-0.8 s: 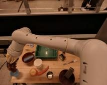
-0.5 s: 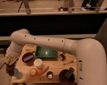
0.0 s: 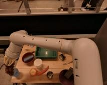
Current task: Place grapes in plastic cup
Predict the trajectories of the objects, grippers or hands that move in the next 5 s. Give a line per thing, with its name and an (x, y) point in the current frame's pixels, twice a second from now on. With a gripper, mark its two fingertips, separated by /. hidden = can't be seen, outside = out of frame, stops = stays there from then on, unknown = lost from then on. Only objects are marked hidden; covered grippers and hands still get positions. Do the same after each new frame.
robot's right gripper: (7, 66)/(6, 66) (6, 67)/(5, 67) (6, 68)/(5, 67) (6, 68)/(5, 67) (6, 68)/(5, 68) (6, 68)/(5, 68) (7, 68)/(6, 67) (7, 66)/(6, 66) (7, 66)/(7, 65) (8, 66)/(7, 65) (11, 68)/(4, 65)

